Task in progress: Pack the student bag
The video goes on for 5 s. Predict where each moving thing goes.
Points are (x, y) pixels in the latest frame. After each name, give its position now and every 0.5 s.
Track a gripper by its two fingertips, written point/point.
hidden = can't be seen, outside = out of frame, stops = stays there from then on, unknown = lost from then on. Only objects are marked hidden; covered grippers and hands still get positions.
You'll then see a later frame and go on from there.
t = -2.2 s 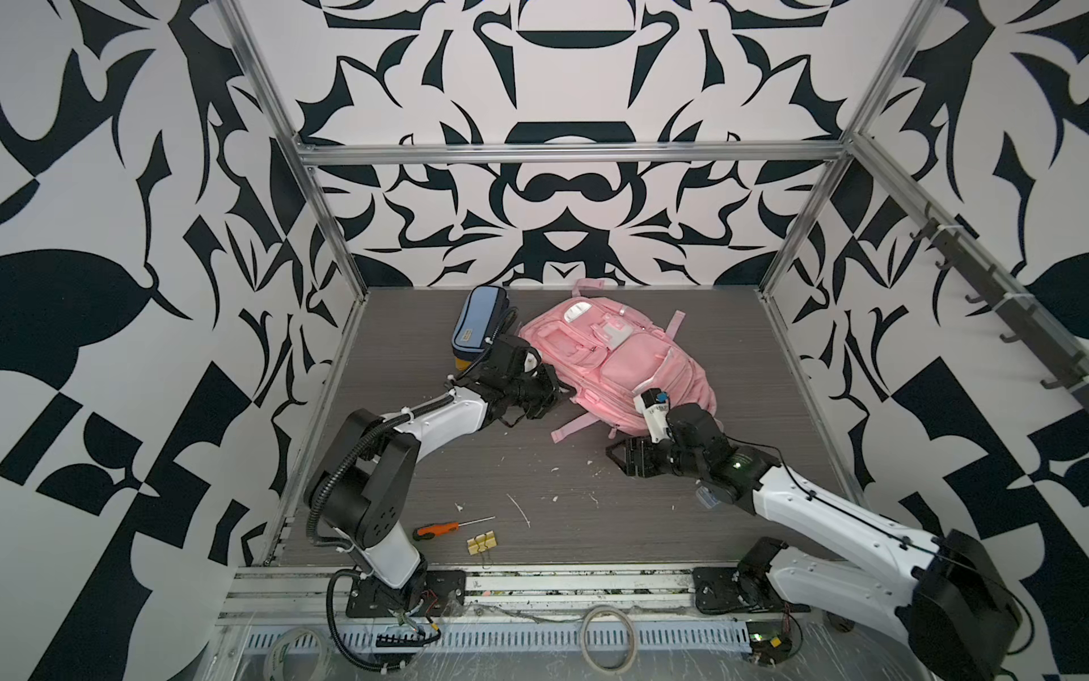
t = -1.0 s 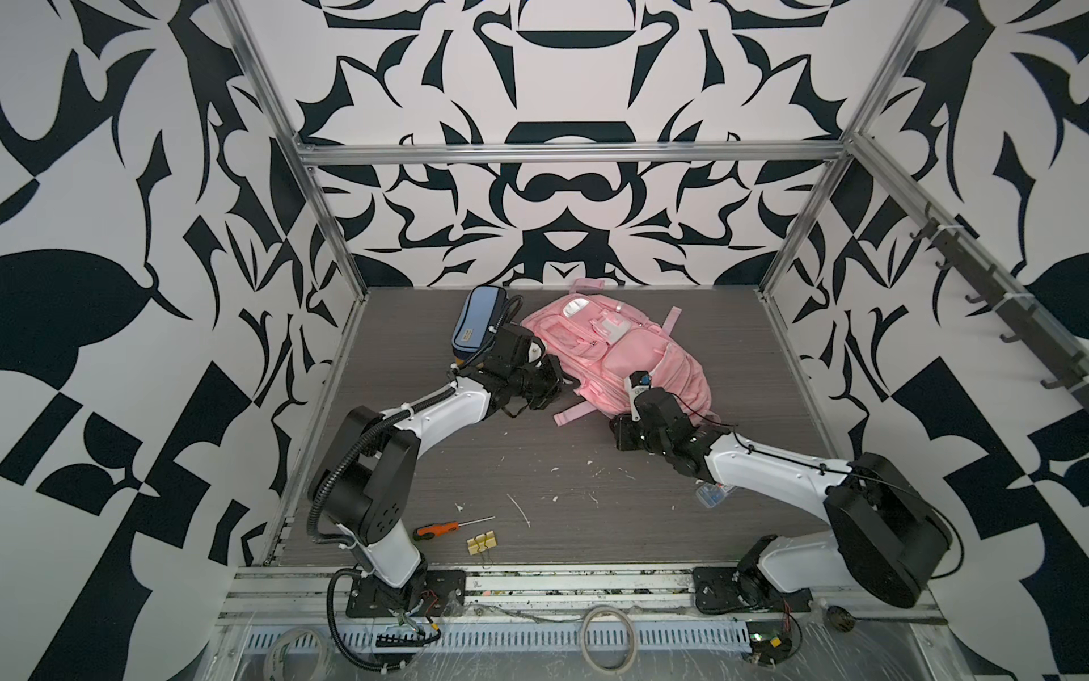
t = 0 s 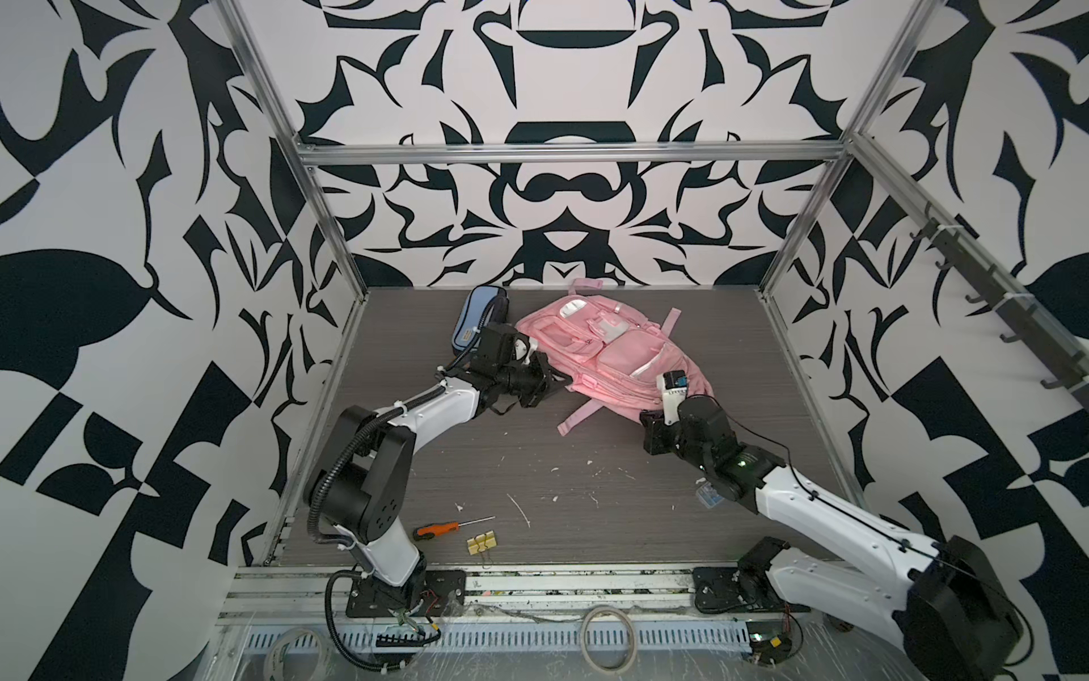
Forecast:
pink backpack: (613, 354) (601, 359) (593, 363) (589, 364) (589, 365) (588, 368) (585, 372) (577, 374) stops
robot's left gripper: (569, 381)/(570, 380) (544, 374)/(545, 373) (527, 395)/(555, 372) (538, 439)/(557, 416) (561, 417)/(561, 415) (549, 412)/(550, 410) (527, 410)/(534, 400) (521, 437)/(551, 416) (522, 451)/(543, 432) (536, 433)/(537, 432) (517, 427)/(517, 426)
robot's right gripper: (642, 415)/(644, 415) (664, 422)/(665, 422) (606, 436)/(607, 435) (574, 438)/(575, 437) (574, 435)/(575, 435) (628, 439)/(630, 438) (661, 426)/(662, 426) (603, 446)/(604, 445) (576, 452)/(577, 451) (591, 443)/(592, 442) (645, 415)/(647, 415)

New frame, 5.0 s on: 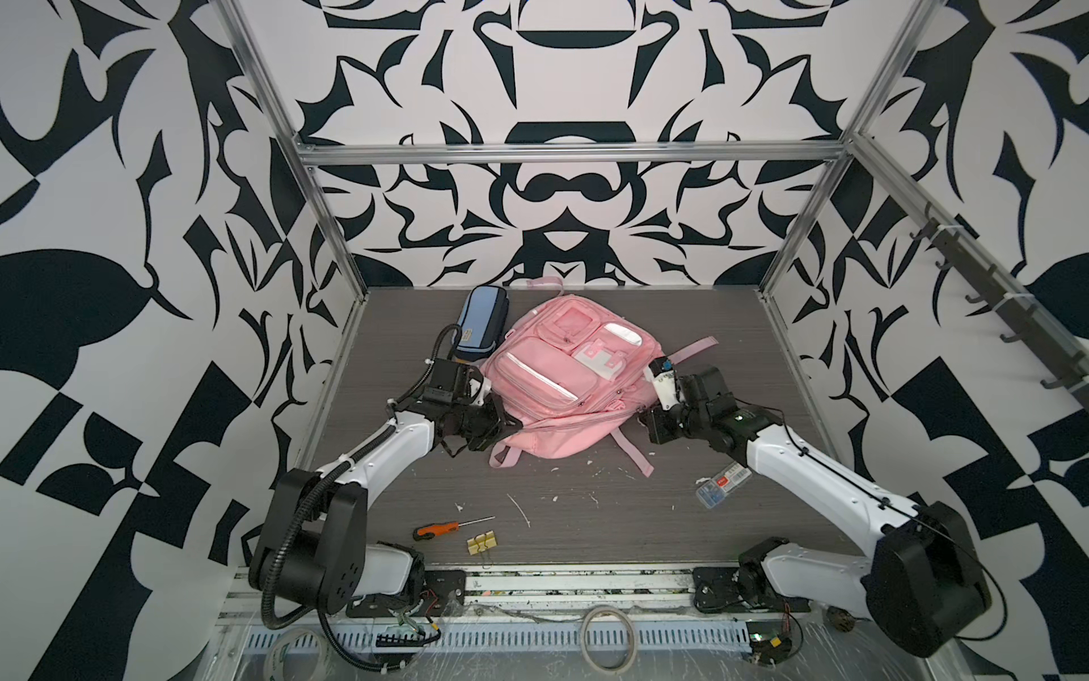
pink backpack: (570, 375) (567, 379) (563, 384) (558, 388) (556, 390) (556, 390) (564, 390) (591, 392) (603, 385) (599, 376) (607, 376)
robot's left gripper: (518, 426)/(519, 426) (509, 431)/(509, 430) (507, 441)/(508, 441) (508, 442)/(509, 442) (508, 442)/(509, 441) (508, 442)/(509, 441) (517, 438)/(518, 438) (549, 436)/(549, 436) (560, 434)/(561, 433) (530, 435)/(555, 425) (532, 374)/(557, 362)
robot's right gripper: (643, 416)/(644, 416) (647, 416)/(658, 410) (641, 409)/(658, 394) (613, 416)/(626, 399) (609, 428)/(617, 414) (610, 428)/(611, 425) (611, 427)/(612, 425) (620, 447)/(620, 445) (619, 431)/(620, 429) (647, 413)/(649, 411) (665, 412)/(667, 410)

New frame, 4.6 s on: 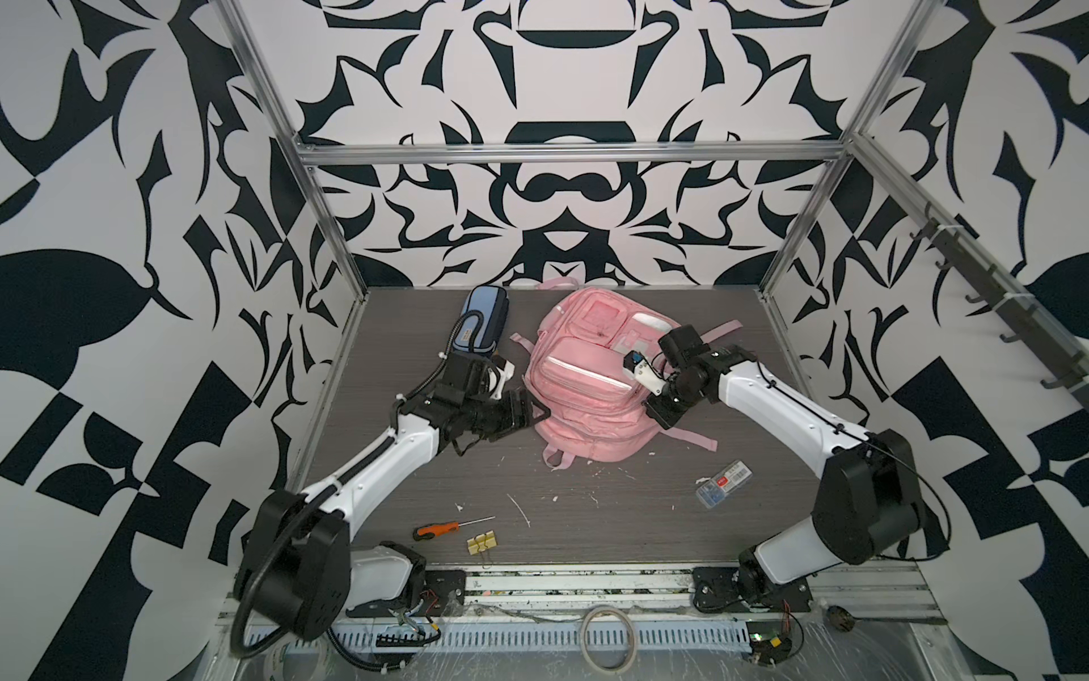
pink backpack: (599, 375) (608, 376) (612, 382) (617, 389) (623, 390) (623, 391) (626, 386) (628, 386) (629, 385) stops
robot's left gripper: (525, 425)/(550, 415) (535, 367)/(560, 355) (552, 403)/(562, 397) (566, 408)/(568, 406) (566, 376)/(567, 373) (563, 373)/(564, 370) (564, 370)/(566, 367) (573, 375)/(574, 372) (560, 406)/(575, 388) (562, 423)/(575, 410) (593, 423)/(593, 422)
robot's right gripper: (650, 414)/(651, 412) (666, 412)/(667, 411) (666, 412)/(668, 411) (673, 414)/(675, 412) (668, 440)/(669, 438) (637, 460)/(637, 458) (603, 428)/(604, 427) (586, 420)/(588, 419) (583, 400)/(586, 400) stops

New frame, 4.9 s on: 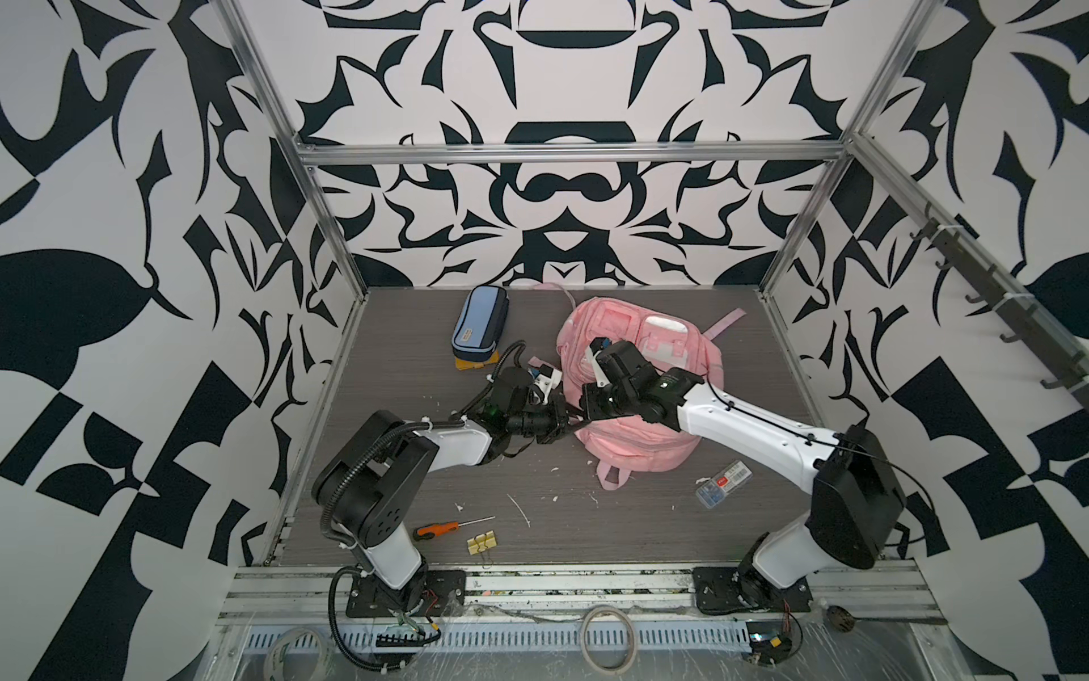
pink backpack: (636, 383) (637, 383) (638, 383) (637, 382) (635, 381) (635, 387) (635, 395) (634, 399) (634, 400) stops
robot's left gripper: (591, 421)/(591, 420) (592, 423)/(593, 423) (582, 422)/(583, 421) (577, 416)/(578, 415) (573, 412)/(574, 411) (584, 443)/(584, 442) (586, 441)/(587, 441) (585, 441)/(586, 440) (578, 444)/(585, 442) (547, 425)/(565, 430) (551, 432)/(565, 439)
robot's right gripper: (581, 402)/(584, 402) (564, 388)/(566, 388) (555, 377)/(558, 378) (557, 367)/(559, 368) (552, 364)/(554, 365) (571, 315)/(590, 329) (593, 367)/(619, 354) (605, 426)/(620, 400) (613, 414)/(614, 412) stops

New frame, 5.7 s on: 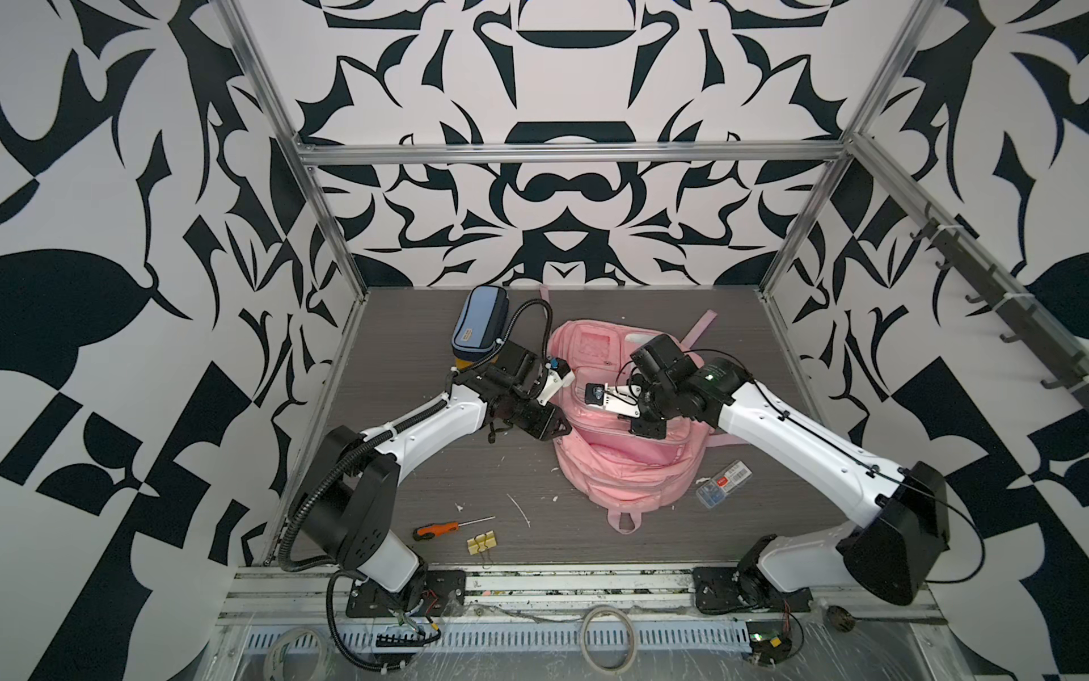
robot's left gripper: (564, 428)/(570, 432) (562, 434)/(563, 435) (557, 435)/(565, 440) (557, 438)/(564, 443) (552, 436)/(561, 441) (551, 434)/(560, 439) (555, 432)/(556, 433) (552, 383)/(553, 383) (550, 362)/(559, 362) (439, 325)/(472, 314) (448, 342)/(475, 333)
robot's right gripper: (620, 417)/(620, 415) (622, 417)/(622, 415) (624, 416)/(624, 414) (624, 417)/(624, 415) (624, 417)/(624, 415) (624, 416)/(624, 414) (624, 416)/(624, 414) (622, 409)/(623, 407) (622, 402)/(622, 400) (617, 397)/(617, 395) (618, 382)/(619, 380)

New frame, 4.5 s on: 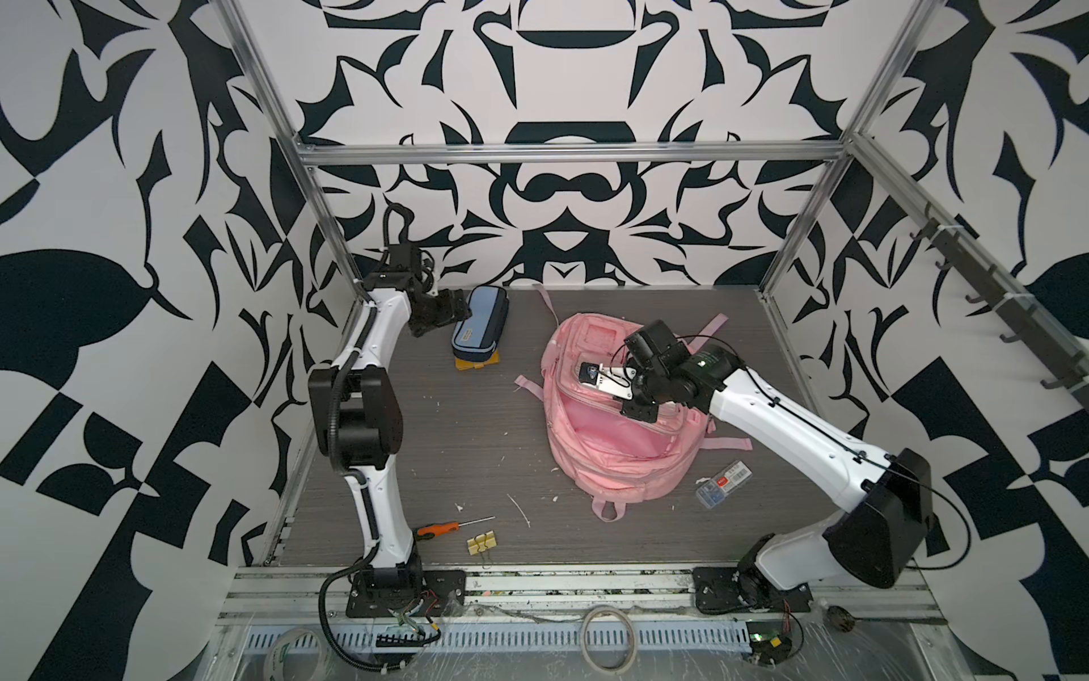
blue pencil case: (482, 322) (486, 322) (491, 323) (495, 323) (539, 378) (578, 412) (596, 376) (596, 394) (593, 405) stops
robot's left gripper: (439, 325)/(472, 314) (448, 342)/(475, 333) (466, 339)/(468, 338) (465, 345)/(467, 345) (495, 455)/(497, 454) (549, 416)/(551, 415) (572, 372)/(584, 365) (525, 381)/(548, 373) (519, 360)/(539, 354) (526, 340)/(551, 330) (531, 371)/(555, 357)
robot's right gripper: (617, 397)/(617, 395) (618, 382)/(619, 380) (619, 382)/(620, 380) (621, 366)/(622, 365) (618, 358)/(619, 356) (609, 364)/(610, 363) (606, 368)/(607, 367) (600, 384)/(601, 383) (599, 413)/(600, 411) (611, 399)/(632, 379) (677, 390)/(706, 407)

